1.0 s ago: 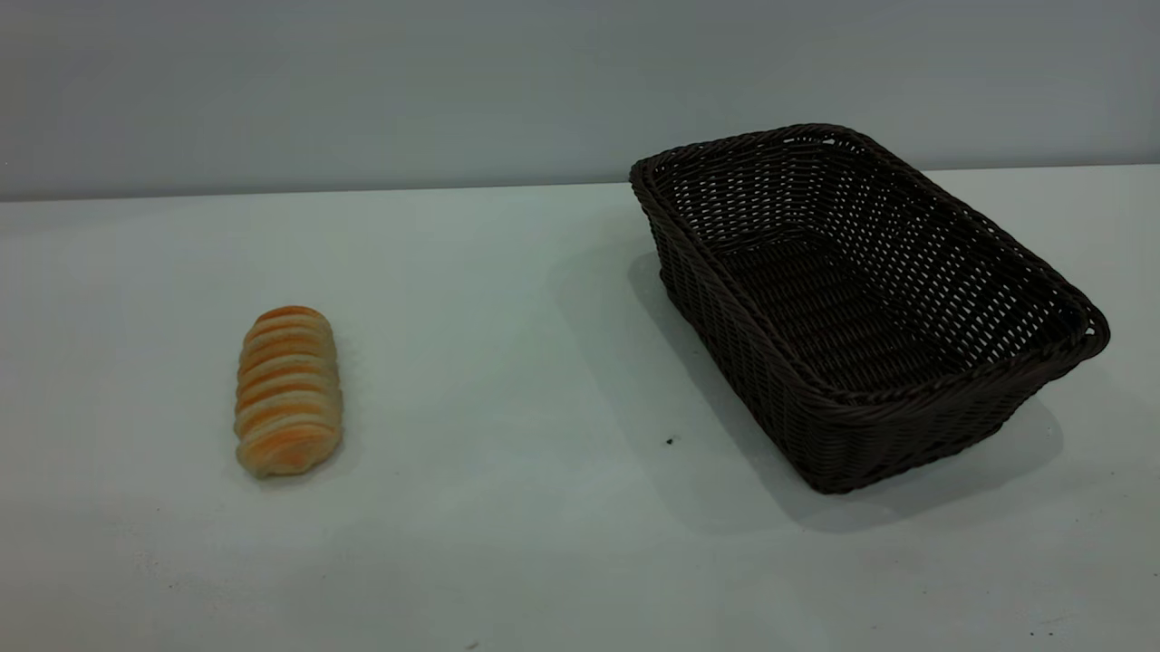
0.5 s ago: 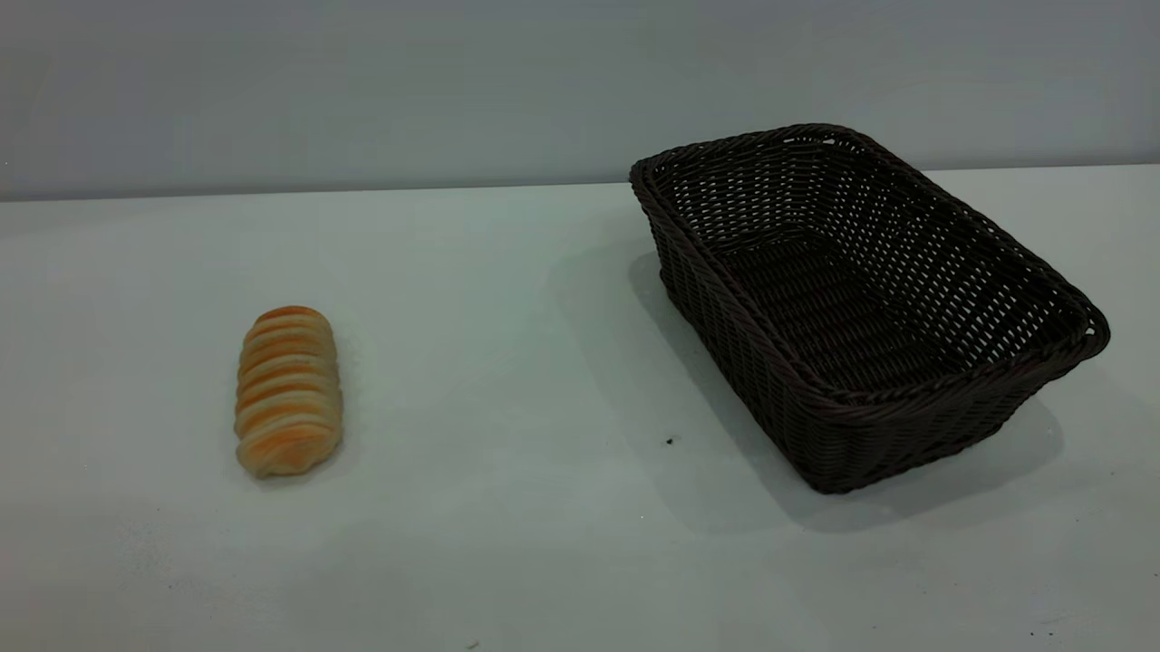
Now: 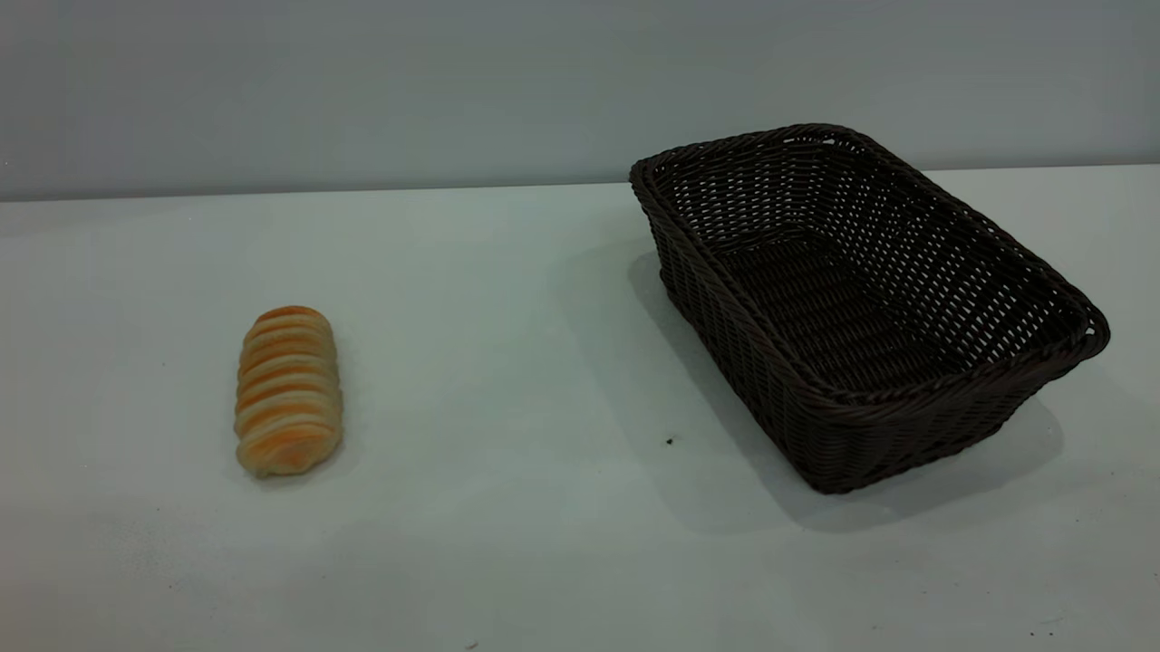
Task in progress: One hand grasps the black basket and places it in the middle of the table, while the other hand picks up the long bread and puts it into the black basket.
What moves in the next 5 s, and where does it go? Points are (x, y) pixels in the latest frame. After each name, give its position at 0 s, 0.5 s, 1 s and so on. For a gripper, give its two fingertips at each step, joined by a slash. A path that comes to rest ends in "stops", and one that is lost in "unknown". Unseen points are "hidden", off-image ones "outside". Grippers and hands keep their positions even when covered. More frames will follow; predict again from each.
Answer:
black wicker basket: (859, 308) (859, 308) (859, 308) (859, 308) (859, 308) (859, 308) (842, 293) (688, 224) (605, 307) (615, 341) (618, 346)
robot's left gripper: outside outside outside outside outside outside outside outside outside (39, 201)/(133, 191) (209, 330)/(286, 326)
robot's right gripper: outside outside outside (1094, 259)/outside (919, 331)/(995, 405) (930, 417)/(977, 482) (941, 433)/(949, 445) (858, 284)/(870, 292) (780, 327)/(791, 330) (779, 329)/(827, 336) outside/(902, 1)

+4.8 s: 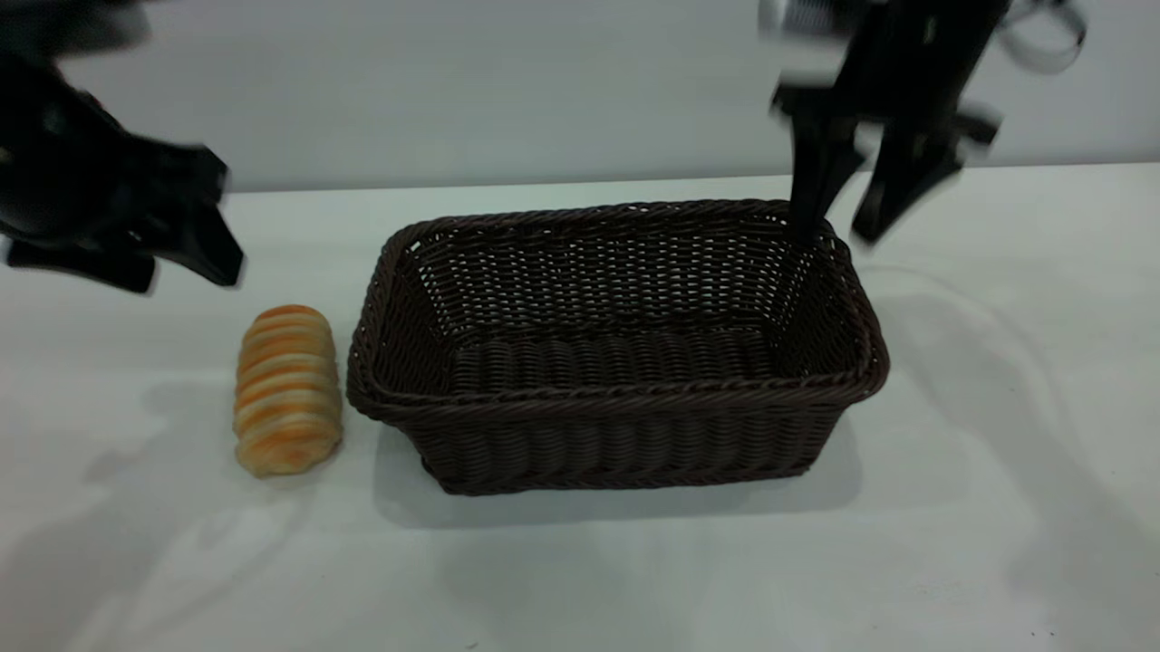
long ridged bread: (288, 391) (288, 391) (285, 358) (306, 143) (551, 284) (556, 368) stops
robot's left gripper: (152, 278)/(236, 273) (252, 384)/(324, 382) (288, 393)/(298, 393) (263, 105)/(273, 106) (547, 301)/(556, 304) (531, 253)/(610, 285) outside outside outside outside outside
robot's right gripper: (796, 226)/(853, 231) outside outside outside outside outside outside outside outside outside outside

